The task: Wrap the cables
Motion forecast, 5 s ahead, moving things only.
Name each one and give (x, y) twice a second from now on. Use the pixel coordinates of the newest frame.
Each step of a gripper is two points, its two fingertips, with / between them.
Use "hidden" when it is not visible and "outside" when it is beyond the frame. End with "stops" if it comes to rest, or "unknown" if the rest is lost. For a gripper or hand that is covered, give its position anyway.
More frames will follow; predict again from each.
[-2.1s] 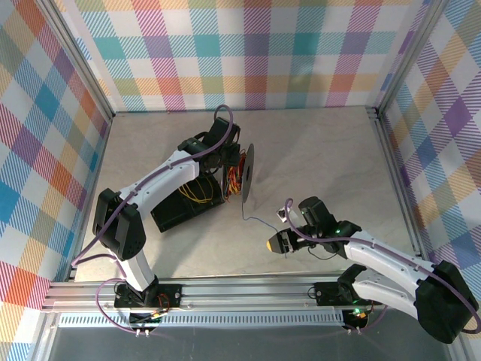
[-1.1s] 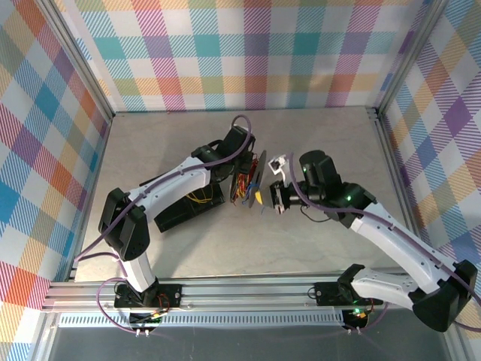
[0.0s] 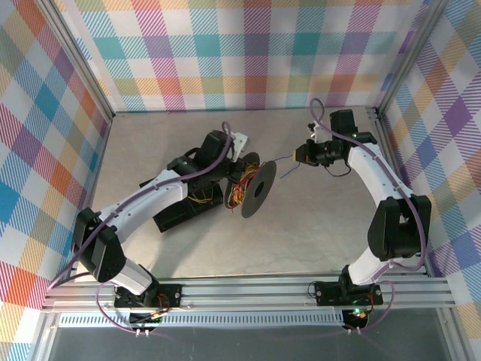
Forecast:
dark grey cable spool: (250, 186) (250, 172) (250, 159) (250, 150) (250, 150) (253, 152) (257, 154) (261, 156) (260, 156) (262, 156) (261, 171)
blue cable: (265, 165) (258, 168) (252, 171) (248, 172) (247, 171) (248, 172) (250, 173) (251, 174) (250, 174) (252, 174) (251, 183)
robot's left gripper: (242, 162)/(243, 162) (231, 151)/(231, 151) (229, 137)/(229, 136) (227, 136)/(227, 136) (225, 142)/(225, 142) (230, 144)/(230, 144) (236, 148)/(236, 148) (237, 149)/(237, 149) (237, 150)/(237, 149) (238, 148)/(239, 148) (238, 156)/(238, 156)
robot's right gripper: (298, 158)/(298, 158) (297, 164)/(297, 164) (290, 168)/(291, 168) (274, 168)/(274, 168) (275, 163)/(275, 163) (282, 168)/(282, 168) (280, 175)/(280, 175) (280, 176)/(280, 176) (279, 181)/(281, 190) (272, 182)/(287, 193) (281, 196)/(301, 193)

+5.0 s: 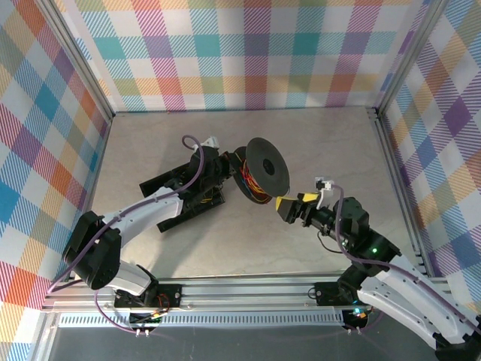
dark grey cable spool: (261, 171) (222, 166) (184, 162) (165, 163) (151, 166) (145, 168) (146, 168) (160, 169) (210, 171) (234, 168) (236, 168)
blue cable: (251, 183) (216, 183) (181, 183) (168, 184) (160, 185) (157, 185) (158, 185) (172, 185) (217, 185) (240, 177) (235, 177)
yellow cable: (194, 186) (194, 186) (194, 186) (193, 186) (193, 187) (193, 186) (194, 183) (217, 168) (277, 150) (295, 164) (293, 169)
robot's left gripper: (238, 156)/(238, 156) (214, 153)/(215, 153) (171, 147)/(172, 147) (120, 148)/(121, 148) (113, 152)/(113, 151) (116, 153)/(117, 153) (117, 153)/(118, 153) (124, 152)/(125, 152) (200, 149)/(201, 149) (233, 141)/(234, 142) (234, 142)/(235, 142)
robot's right gripper: (280, 196)/(300, 193) (291, 206)/(316, 202) (267, 197)/(289, 194) (212, 181)/(219, 178) (195, 202)/(200, 195) (195, 203)/(199, 196) (196, 196)/(196, 196) (209, 171)/(209, 171) (279, 156)/(279, 156) (292, 167)/(293, 167) (290, 172)/(290, 172)

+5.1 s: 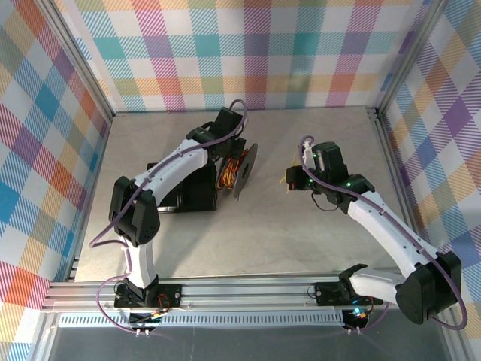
yellow cable: (293, 170) (291, 167) (288, 165) (286, 162) (280, 159) (274, 155) (268, 152) (256, 118) (257, 126) (263, 135) (272, 144)
robot's left gripper: (234, 143)/(235, 143) (231, 139)/(240, 143) (226, 131)/(243, 139) (214, 135)/(241, 148) (247, 162)/(265, 183) (262, 171)/(263, 172) (213, 141)/(213, 142) (203, 130)/(203, 130) (213, 129)/(213, 129) (222, 138)/(222, 138) (234, 146)/(234, 146)
robot's right gripper: (290, 172)/(290, 172) (288, 173)/(289, 173) (287, 174)/(287, 174) (283, 167)/(283, 167) (275, 160)/(275, 160) (273, 164)/(273, 164) (300, 166)/(300, 166) (298, 169)/(301, 173) (303, 165)/(307, 168) (307, 153)/(311, 154) (304, 148)/(308, 147)

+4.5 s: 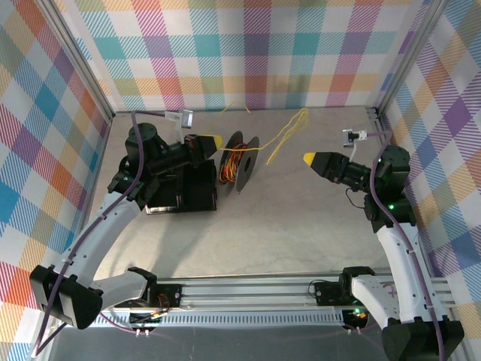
yellow cable: (263, 135) (272, 144) (277, 149) (267, 145) (267, 144) (305, 158) (317, 156) (319, 164) (320, 169) (321, 174) (322, 176)
robot's left gripper: (222, 138)/(222, 138) (234, 146)/(234, 146) (234, 145)/(234, 145) (147, 118)/(147, 118) (172, 114)/(172, 114) (251, 127)/(251, 127) (267, 124)/(267, 124) (269, 136)/(269, 136) (265, 138)/(265, 138) (268, 142)/(268, 142) (265, 143)/(270, 143)
robot's right gripper: (307, 153)/(311, 155) (304, 148)/(308, 147) (305, 147)/(305, 147) (333, 157)/(334, 157) (356, 173)/(358, 175) (352, 163)/(362, 178) (315, 149)/(325, 154) (276, 162)/(288, 152) (272, 169)/(291, 148) (271, 163)/(282, 148) (272, 157)/(272, 156)

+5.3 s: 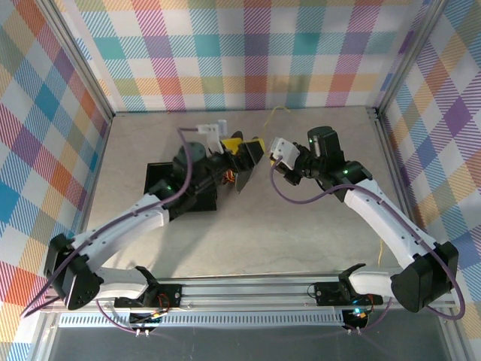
yellow cable: (323, 177) (310, 192) (307, 196) (302, 193) (304, 192) (307, 191) (307, 193) (301, 203) (303, 205) (307, 206) (307, 207)
robot's left gripper: (241, 138)/(261, 140) (231, 130)/(253, 136) (249, 150)/(249, 150) (232, 140)/(232, 140) (241, 130)/(241, 130) (239, 133)/(239, 133) (219, 134)/(242, 128) (180, 143)/(206, 136) (197, 144)/(220, 142) (206, 148)/(228, 149) (204, 145)/(228, 146)
robot's right gripper: (275, 160)/(275, 159) (267, 176)/(267, 175) (266, 183)/(265, 182) (262, 189)/(263, 180) (256, 184)/(259, 170) (255, 172)/(256, 172) (257, 177)/(257, 177) (248, 193)/(248, 192) (247, 195)/(247, 195) stops

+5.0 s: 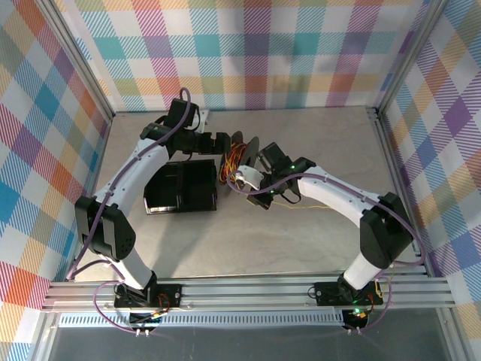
dark grey cable spool: (239, 161) (239, 161) (239, 161) (239, 161) (242, 160) (238, 159) (226, 144) (216, 120) (211, 126) (212, 131) (215, 135)
blue cable: hidden hidden hidden hidden hidden hidden (230, 150) (224, 132) (220, 137) (221, 143) (223, 146)
yellow cable: (307, 207) (307, 207) (307, 207) (307, 206) (306, 207) (300, 210) (298, 199) (290, 172) (285, 175) stops
robot's left gripper: (204, 144)/(228, 146) (212, 148)/(229, 149) (217, 150)/(233, 151) (220, 152)/(231, 153) (228, 154)/(230, 155) (229, 155)/(229, 155) (213, 145)/(213, 145) (203, 119)/(203, 119) (197, 133)/(198, 133) (197, 139)/(197, 139) (199, 142)/(199, 142)
robot's right gripper: (251, 196)/(251, 196) (250, 197)/(250, 197) (249, 196)/(250, 196) (249, 194)/(249, 194) (248, 194)/(249, 194) (248, 196)/(248, 195) (247, 184)/(260, 172) (247, 177)/(260, 178) (269, 179)/(282, 195) (279, 170)/(287, 185) (286, 167)/(290, 177)

